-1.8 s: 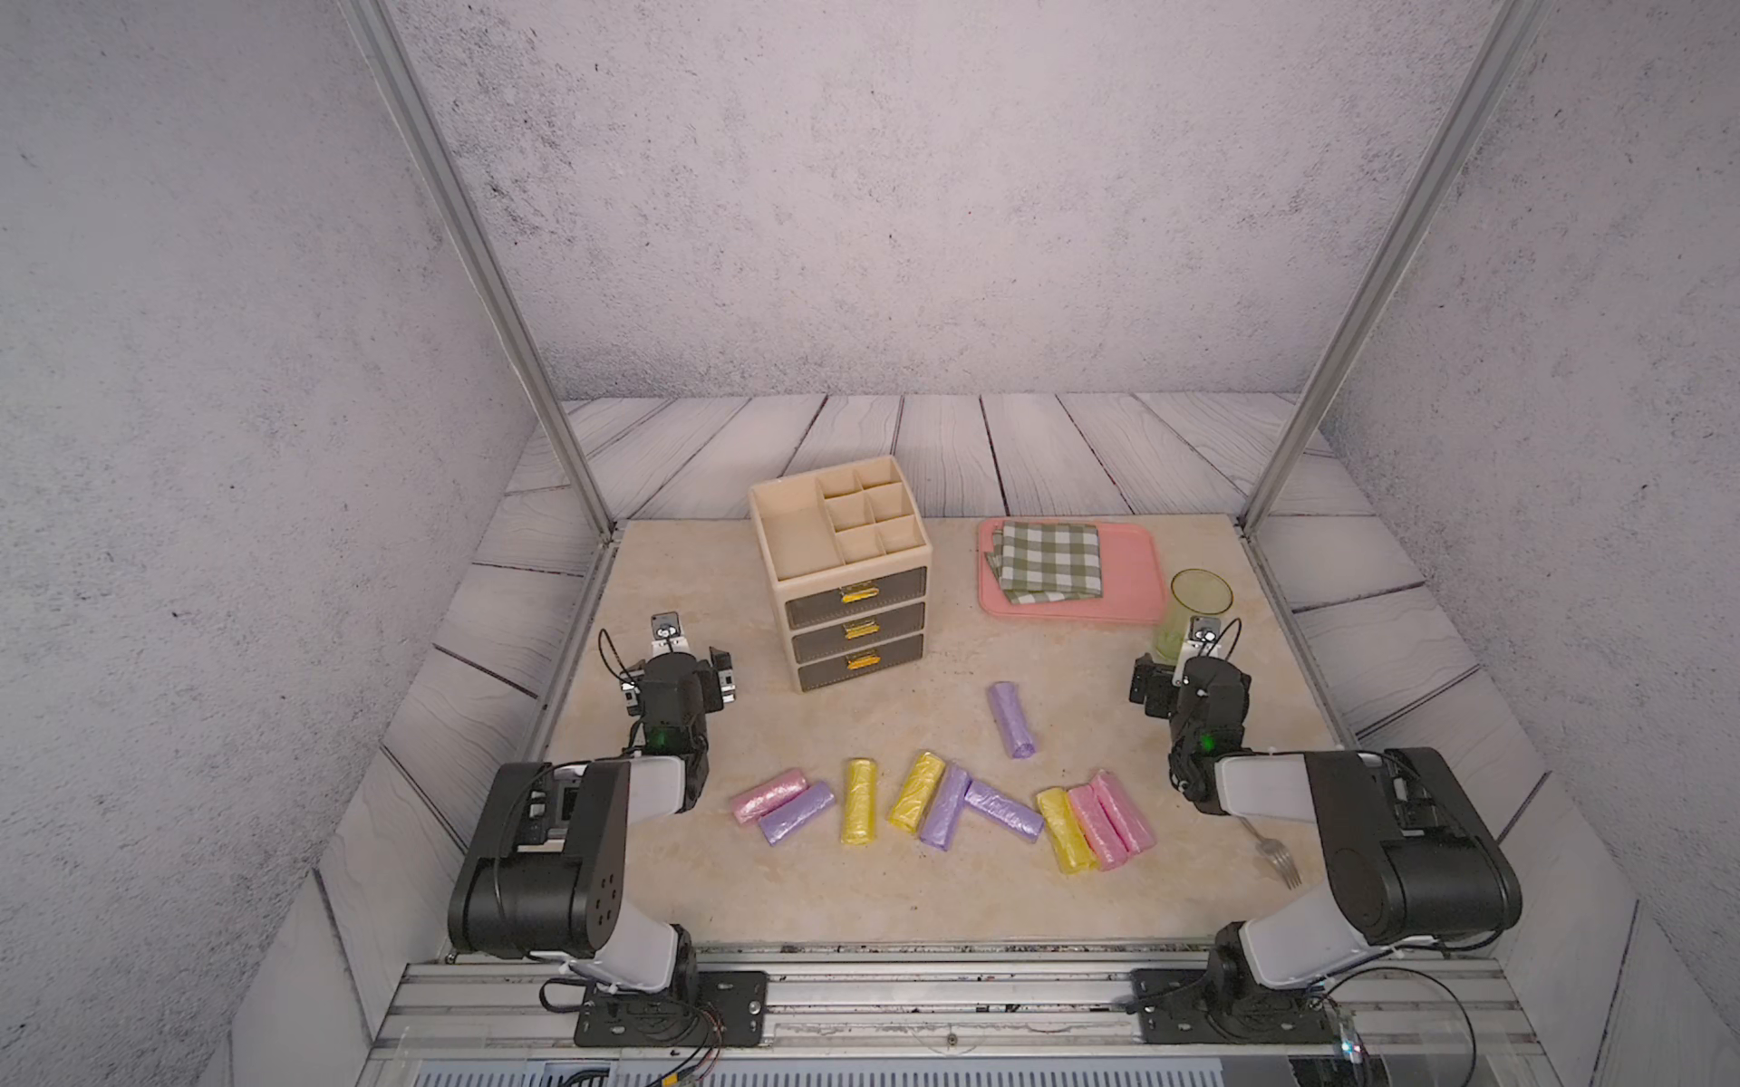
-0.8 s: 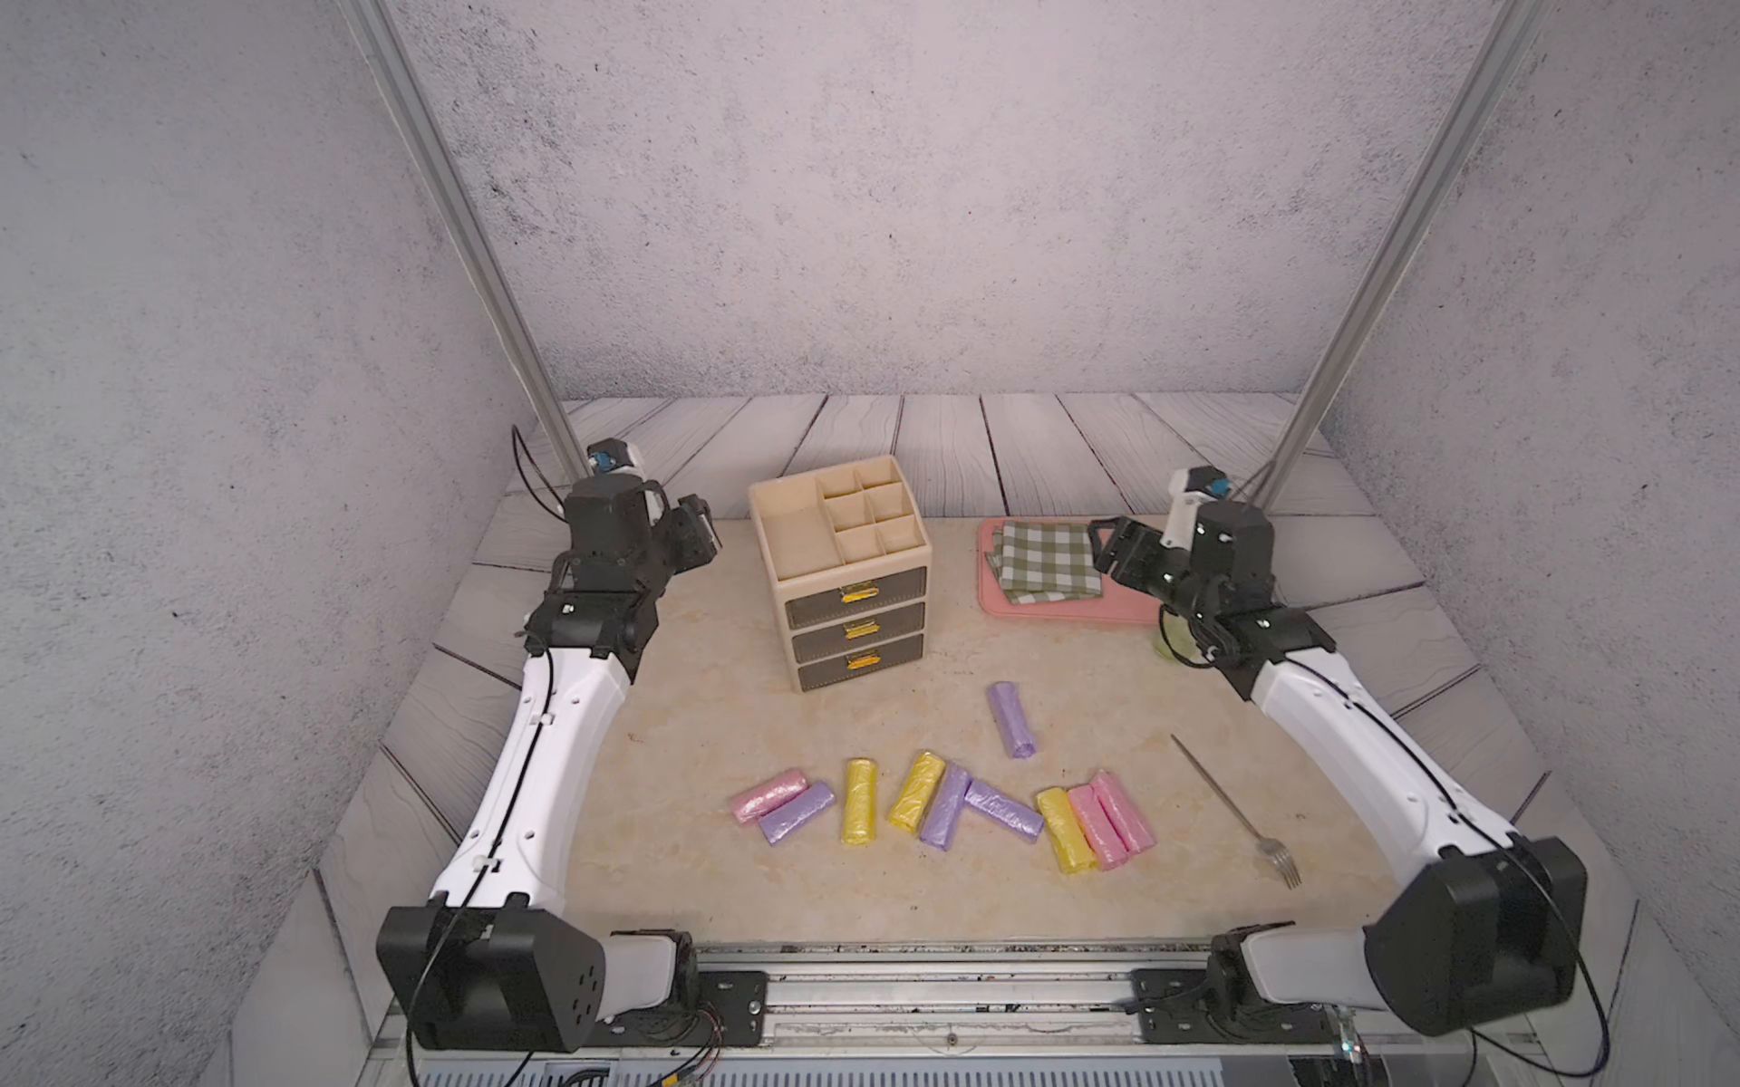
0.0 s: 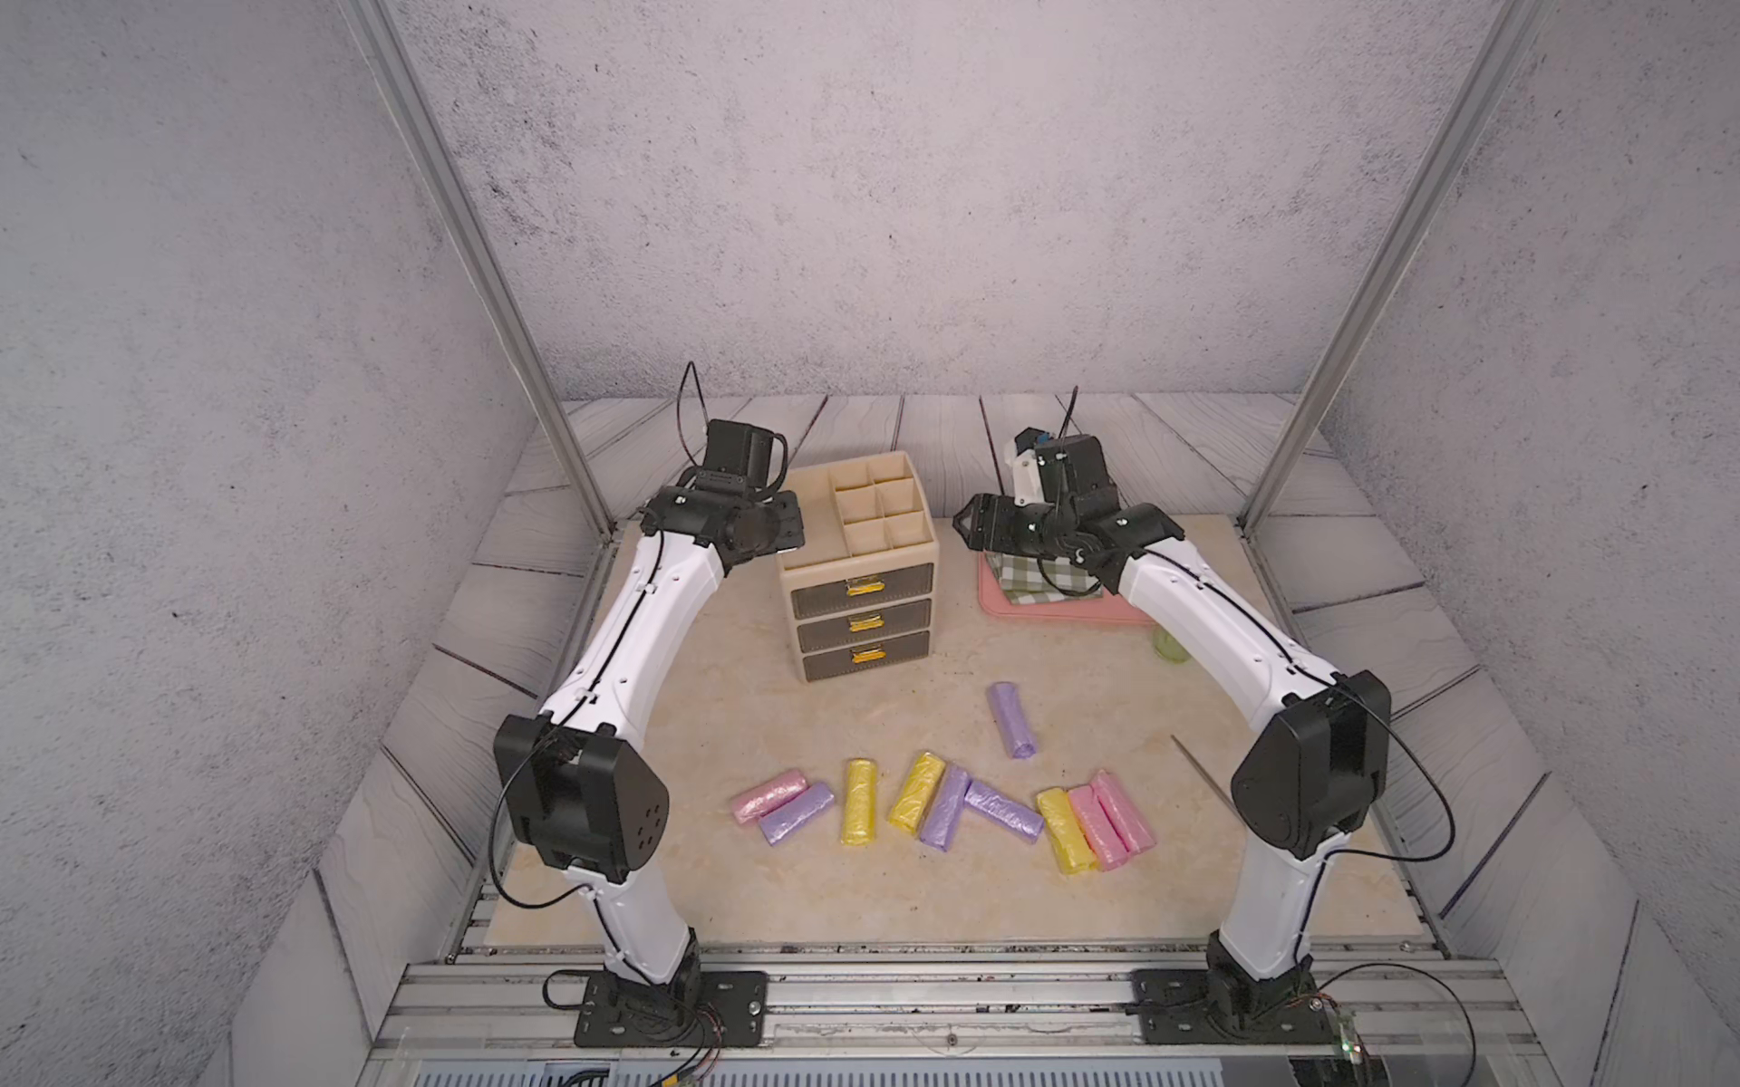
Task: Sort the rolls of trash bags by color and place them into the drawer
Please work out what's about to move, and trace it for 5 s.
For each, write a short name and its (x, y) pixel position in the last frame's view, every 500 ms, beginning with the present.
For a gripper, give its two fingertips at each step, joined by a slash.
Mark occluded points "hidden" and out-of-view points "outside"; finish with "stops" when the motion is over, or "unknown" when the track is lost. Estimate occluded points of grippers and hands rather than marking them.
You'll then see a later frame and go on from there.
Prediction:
translucent gray drawer with yellow handle: (862, 582) (858, 585) (854, 590) (855, 611) stops
robot's left gripper: (764, 529)/(789, 524) (767, 528)/(778, 526) (773, 524)/(779, 524) (765, 554)/(771, 553) (756, 580)/(786, 568) (712, 541)/(753, 525) (699, 589)/(723, 573) (701, 602)/(726, 584) (705, 612)/(733, 592) (701, 614)/(736, 591) (724, 591)/(760, 569)
robot's right gripper: (954, 521)/(998, 527) (957, 533)/(1001, 538) (960, 552)/(1003, 557) (954, 543)/(994, 548) (949, 553)/(988, 558) (990, 580)/(1031, 592) (923, 633)/(937, 638) (911, 606)/(924, 610) (911, 637)/(929, 647) (866, 619)/(881, 637) (872, 610)/(882, 625)

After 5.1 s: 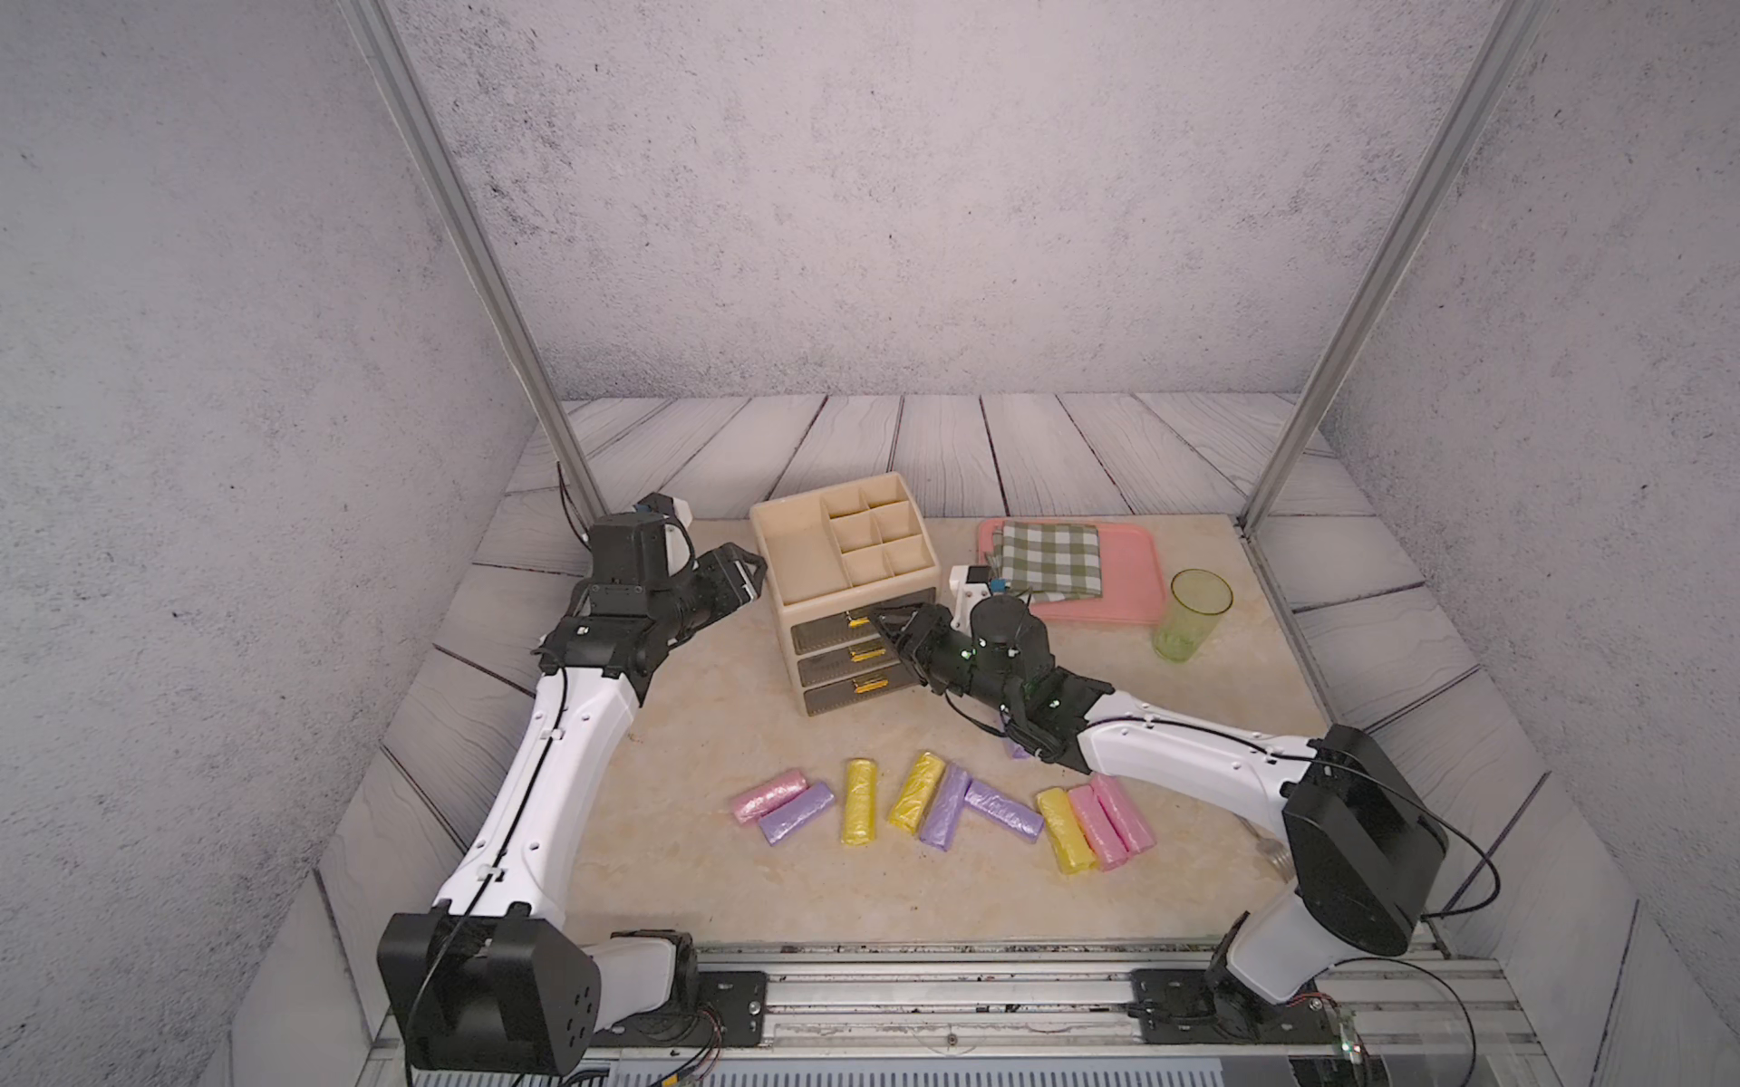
translucent gray drawer with yellow handle: (862, 614) (862, 614) (862, 614) (862, 614) (862, 614) (863, 611) (865, 608) (865, 620) (860, 635) (854, 652) (856, 672)
robot's left gripper: (730, 582)/(764, 563) (746, 574)/(773, 558) (756, 568)/(778, 556) (766, 566)/(780, 559) (768, 567)/(781, 561) (769, 568)/(780, 562) (770, 569)/(779, 564) (771, 575)/(779, 572) (755, 582)/(763, 579) stops
robot's right gripper: (870, 613)/(880, 629) (867, 616)/(878, 632) (867, 614)/(879, 632) (868, 613)/(877, 628) (867, 616)/(874, 628) (866, 609)/(873, 621) (864, 608)/(866, 614) (868, 628)/(870, 634) (863, 646)/(865, 652) (864, 674)/(866, 680) (871, 706)/(872, 711)

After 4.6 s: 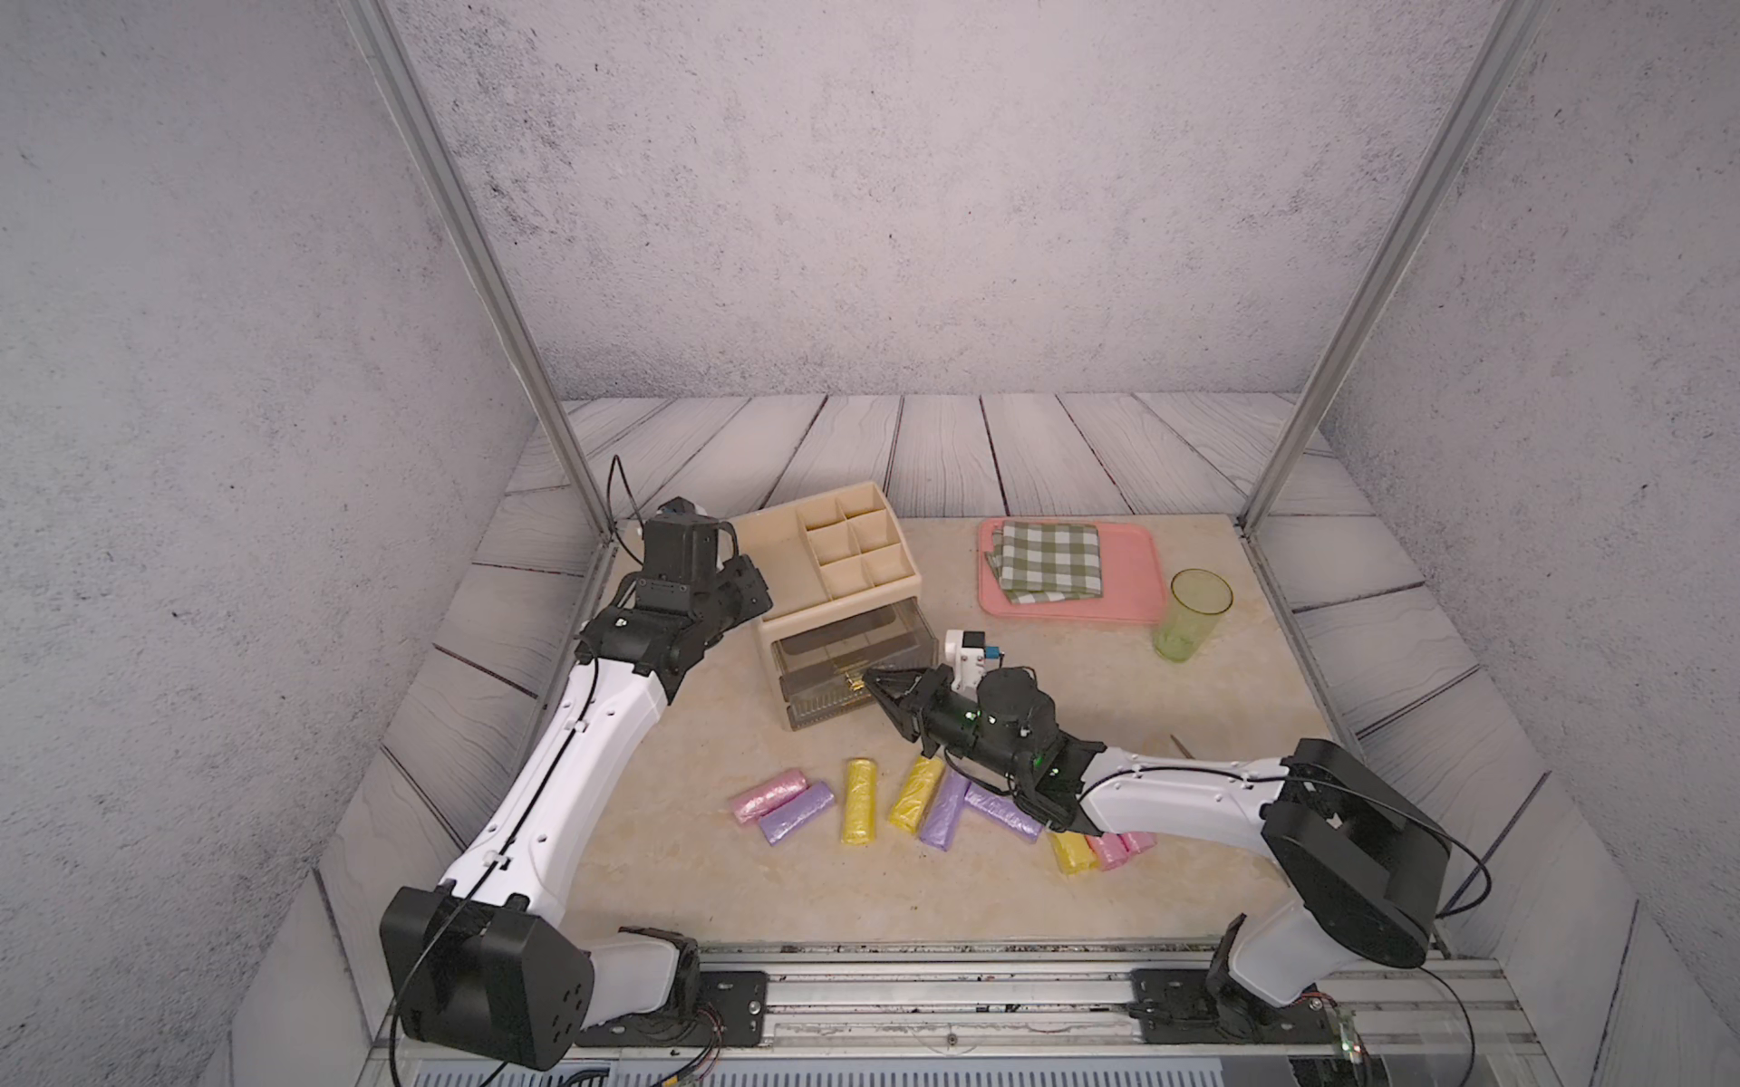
purple trash bag roll: hidden (1011, 717) (1011, 717) (1011, 717) hidden hidden (1011, 717) (1011, 717) (1013, 717) (1013, 674) (1009, 565)
robot's left gripper: (744, 583)/(752, 580) (741, 583)/(749, 579) (739, 584)/(747, 580) (732, 581)/(739, 578) (734, 582)/(742, 578) (712, 588)/(764, 560) (655, 577)/(714, 542) (683, 683)/(736, 648) (684, 695)/(737, 660) (696, 688)/(746, 653) (690, 606)/(735, 567)
robot's right gripper: (865, 679)/(867, 685) (872, 710)/(874, 716) (864, 717)/(866, 723) (846, 717)/(850, 732) (869, 723)/(888, 742) (1036, 636)/(1079, 646) (1010, 681)/(1045, 681) (994, 706)/(1034, 702) (994, 716)/(1027, 710) (1005, 717)/(1019, 714) (996, 575)/(1009, 569)

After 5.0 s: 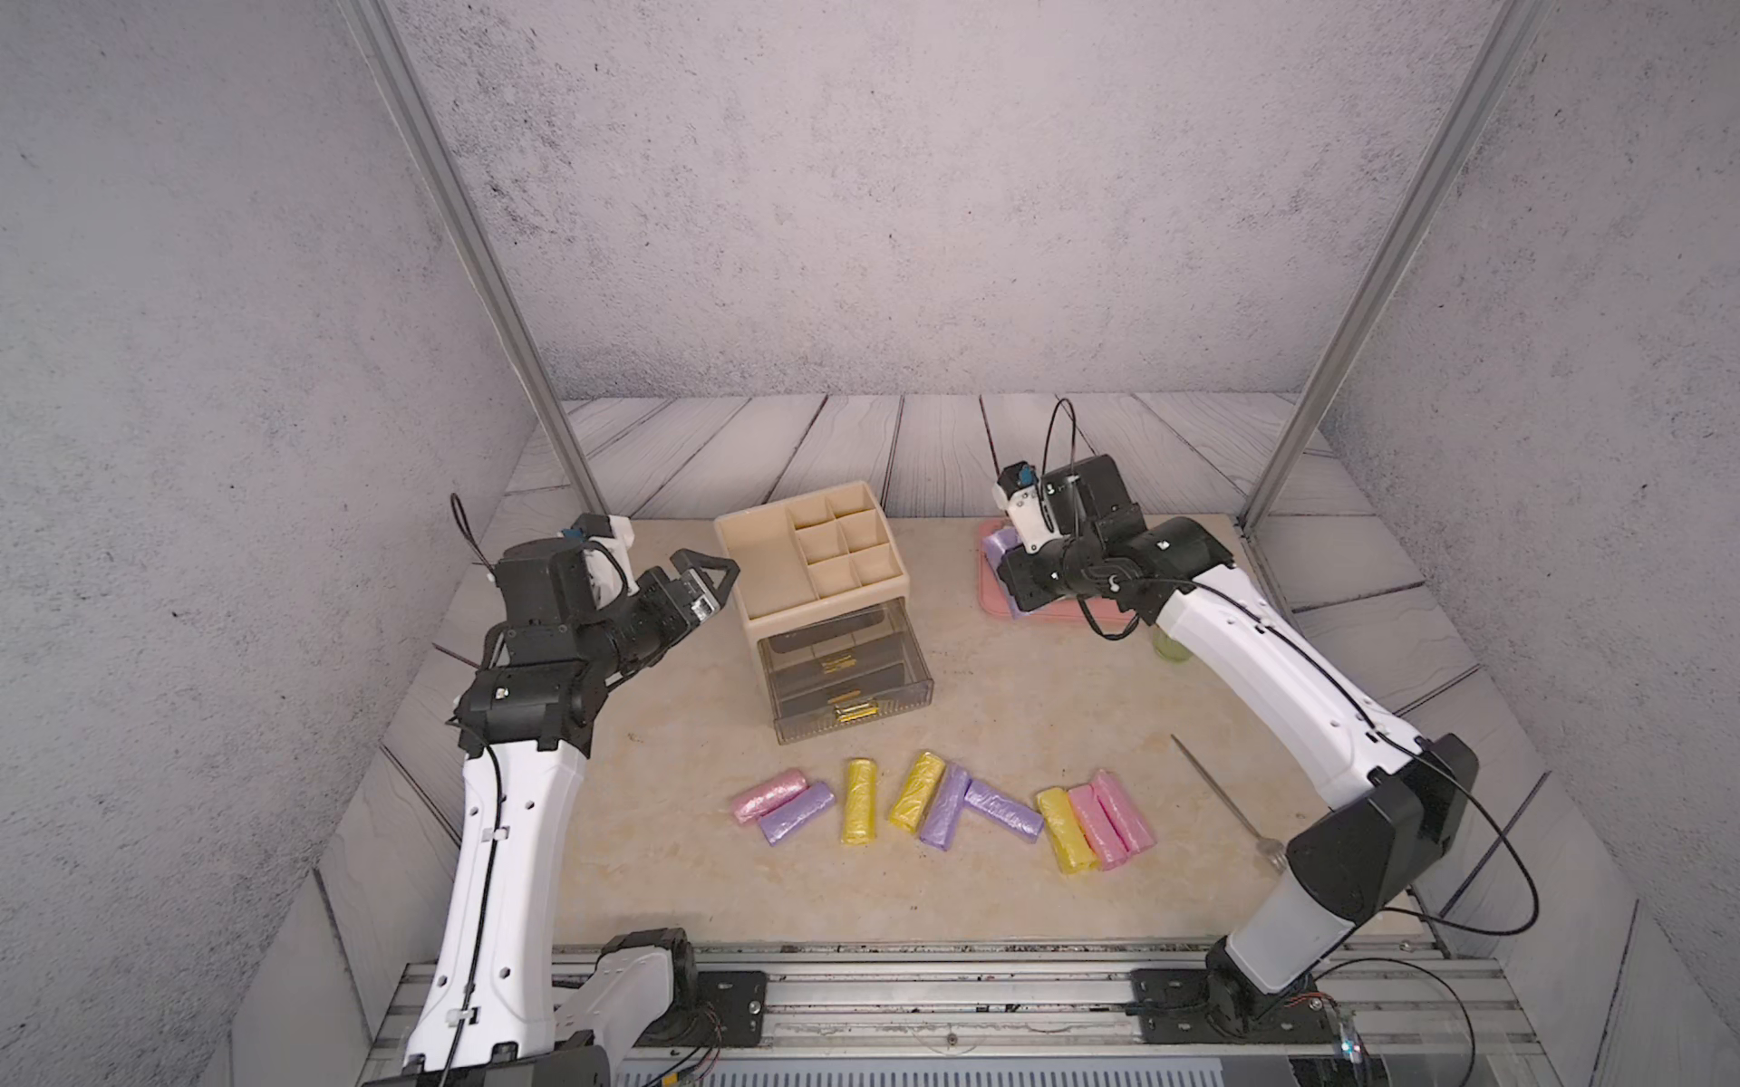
purple trash bag roll: (1009, 565) (873, 635) (828, 666) (826, 675) stops
purple trash bag roll: (1003, 807) (1003, 807) (1003, 807) (1003, 807) (1003, 807) (1003, 807) (1003, 807) (1007, 804) (1033, 784) (993, 604) (884, 619)
robot's left gripper: (690, 606)/(735, 567) (682, 618)/(711, 572) (681, 615)/(709, 569) (680, 615)/(709, 570) (683, 612)/(717, 572) (720, 644)/(756, 612) (727, 728)/(765, 695) (732, 730)/(769, 696) (731, 720)/(768, 687) (729, 662)/(763, 628) (730, 646)/(757, 610)
robot's right gripper: (996, 575)/(1009, 569) (856, 650)/(859, 635) (817, 672)/(819, 652) (806, 650)/(813, 610) (953, 594)/(996, 557) (1028, 746)/(1064, 725) (1003, 808)/(1036, 789) (984, 811)/(1014, 791) (1009, 801)/(1025, 791) (975, 608)/(992, 595) (850, 626)/(856, 604)

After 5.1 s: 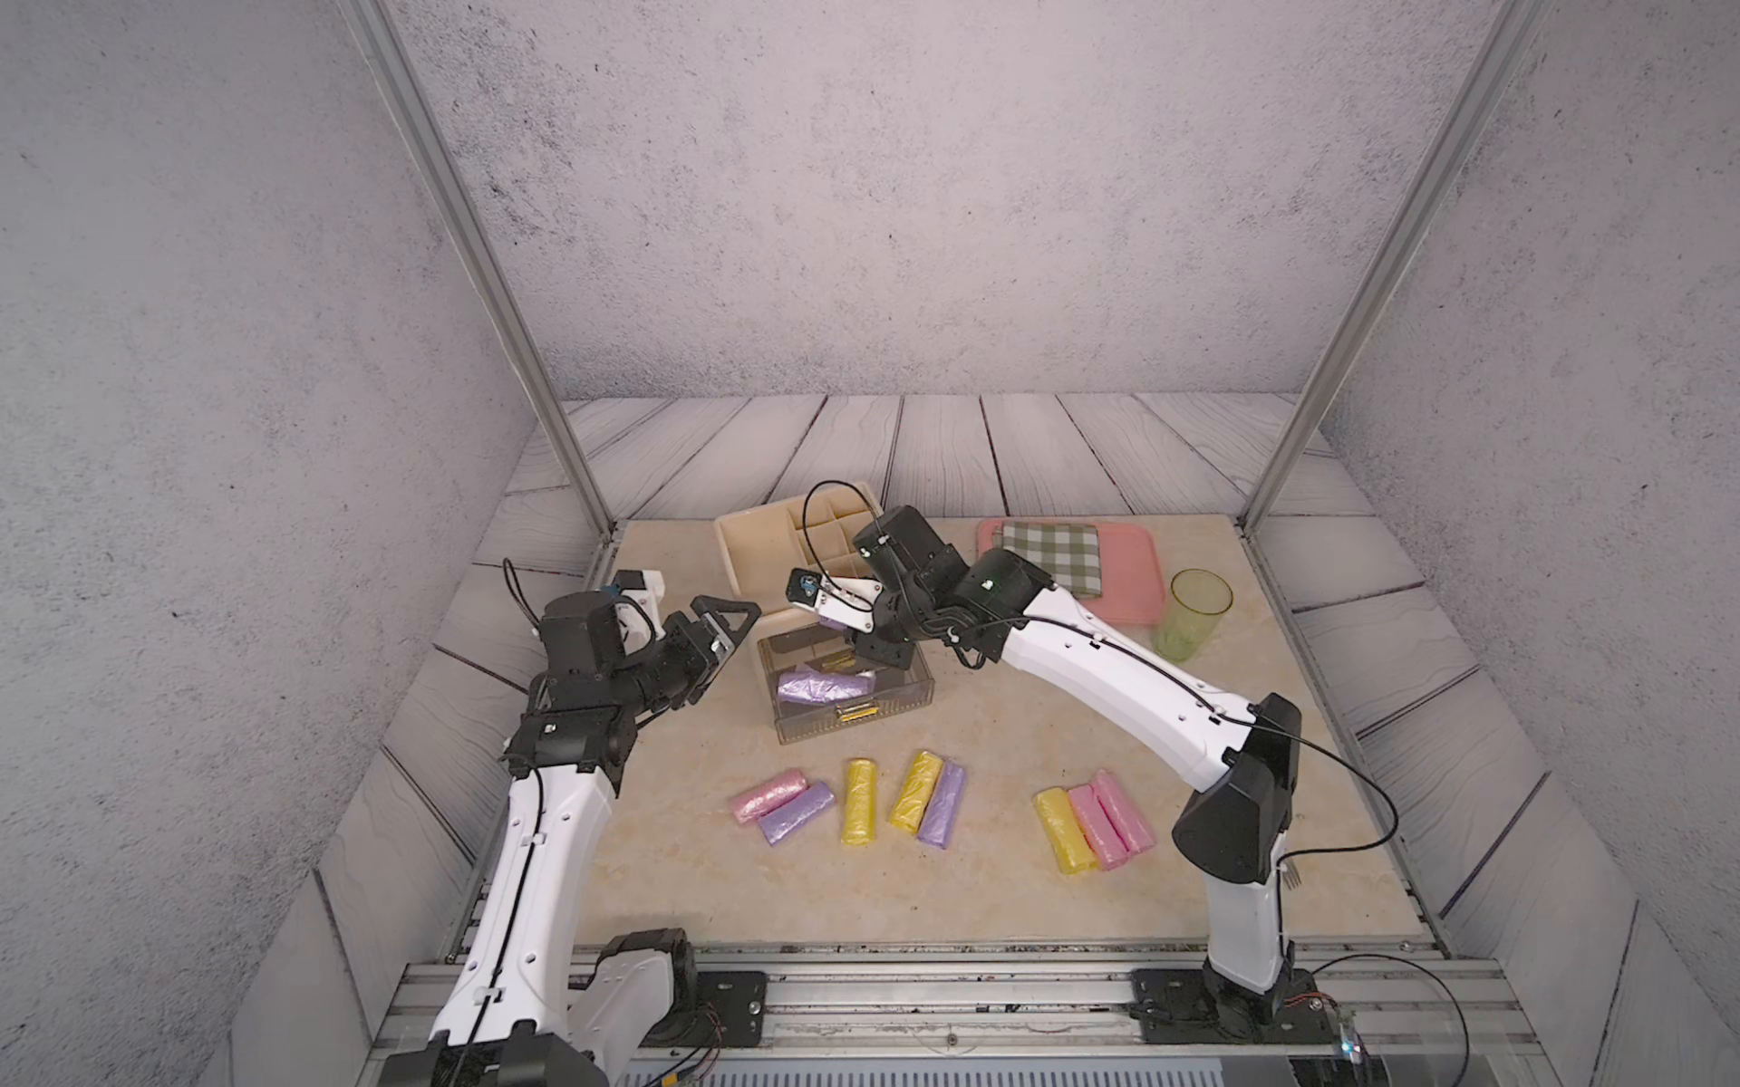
purple trash bag roll: (862, 625) (854, 669) stops
purple trash bag roll: (943, 804) (943, 804) (943, 804) (943, 804) (943, 804) (950, 804) (967, 802) (968, 670) (909, 588) (840, 647) (837, 633)
robot's left gripper: (730, 645)/(756, 608) (732, 645)/(757, 608) (730, 655)/(758, 619) (723, 661)/(754, 627) (725, 670)/(755, 635) (728, 677)/(757, 642) (729, 674)/(757, 639) (731, 680)/(760, 644) (726, 697)/(758, 661) (726, 710)/(757, 675) (726, 723)/(755, 689)
robot's right gripper: (847, 635)/(853, 611) (826, 625)/(839, 585) (962, 588)/(1001, 563) (987, 748)/(1023, 753) (945, 783)/(984, 799) (935, 783)/(967, 798) (942, 788)/(958, 796) (990, 650)/(1006, 647) (881, 585)/(890, 567) (828, 645)/(830, 620) (834, 637)/(840, 596)

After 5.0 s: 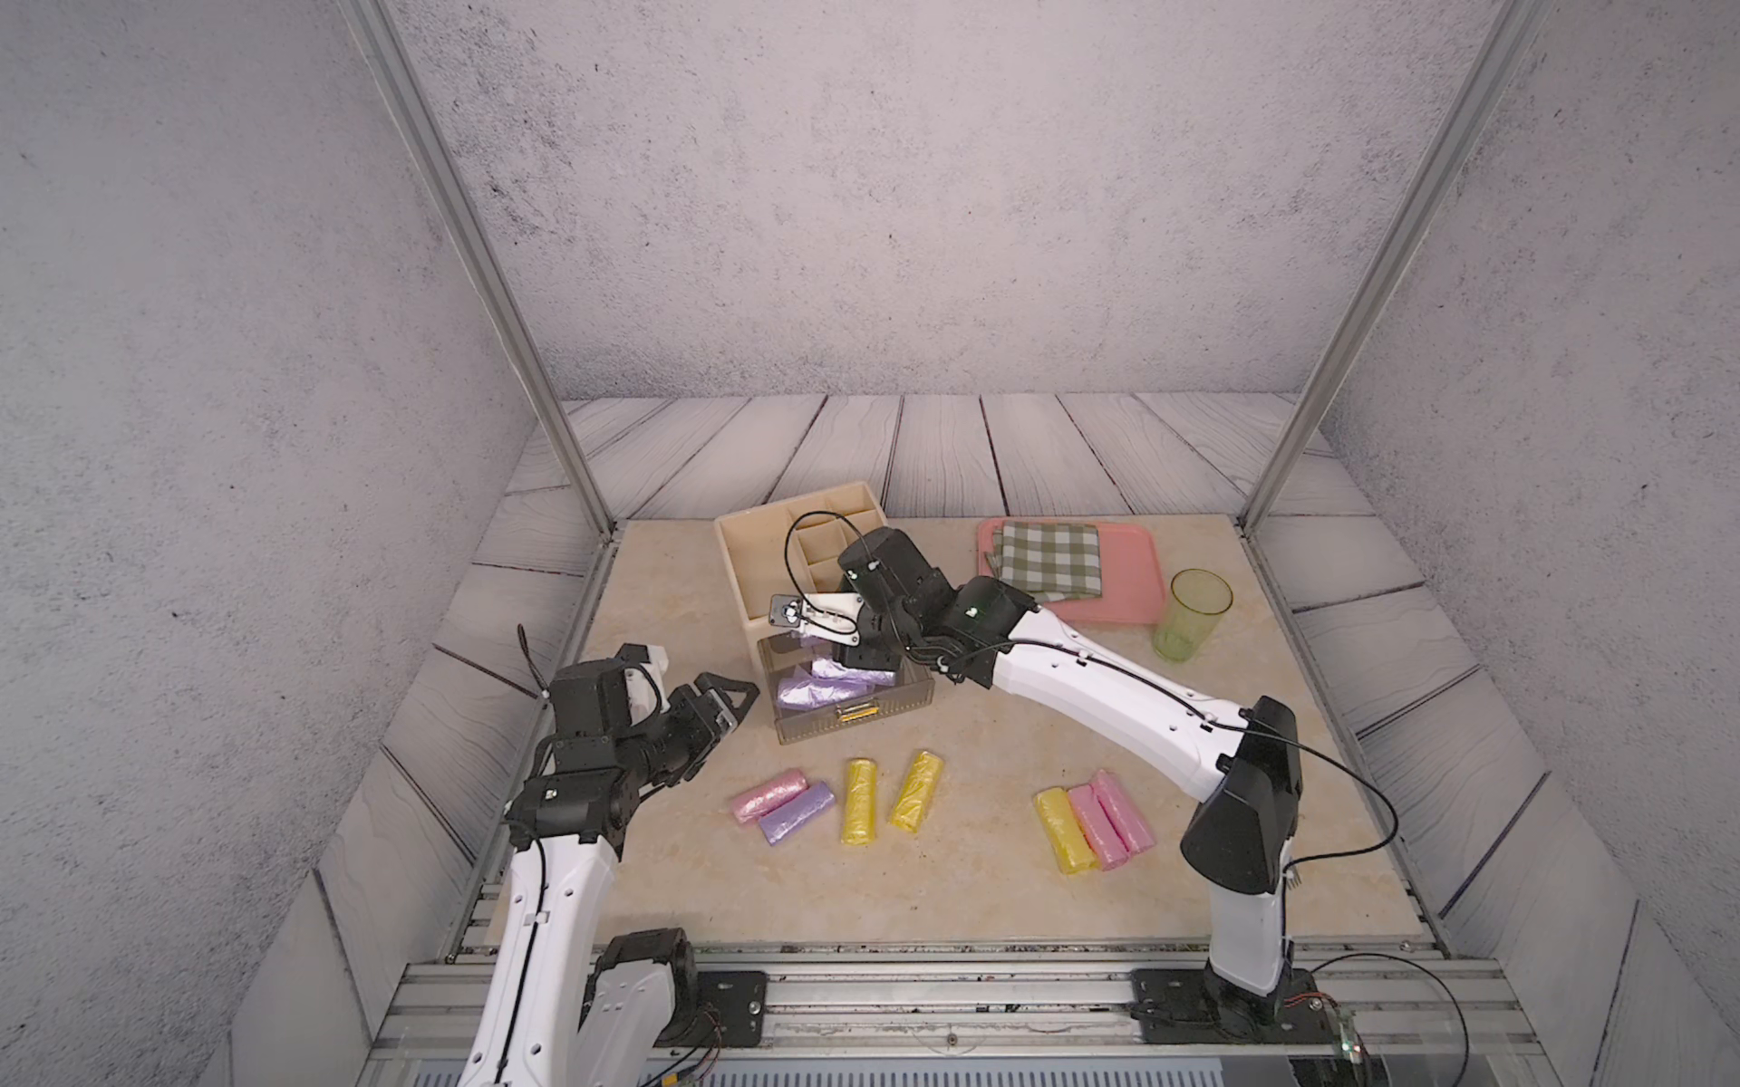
purple trash bag roll: (797, 810) (797, 810) (797, 810) (797, 810) (799, 807) (810, 794) (837, 783) (865, 773) (892, 737) (907, 725) (913, 717)
robot's left gripper: (726, 723)/(755, 689) (736, 768)/(768, 737) (747, 797)/(777, 777) (752, 827)/(793, 812) (749, 836)/(794, 818) (784, 819)/(795, 815) (790, 829)/(795, 827) (825, 830)/(829, 828) (877, 757)/(880, 754) (885, 759)/(888, 756) (886, 741)/(889, 738)
robot's right gripper: (834, 637)/(840, 596) (853, 595)/(877, 546) (925, 616)/(962, 564) (937, 665)/(971, 613) (938, 699)/(969, 650) (940, 700)/(971, 651) (942, 703)/(976, 659) (952, 790)/(987, 781) (969, 749)/(994, 736) (916, 725)/(943, 716) (905, 691)/(912, 687)

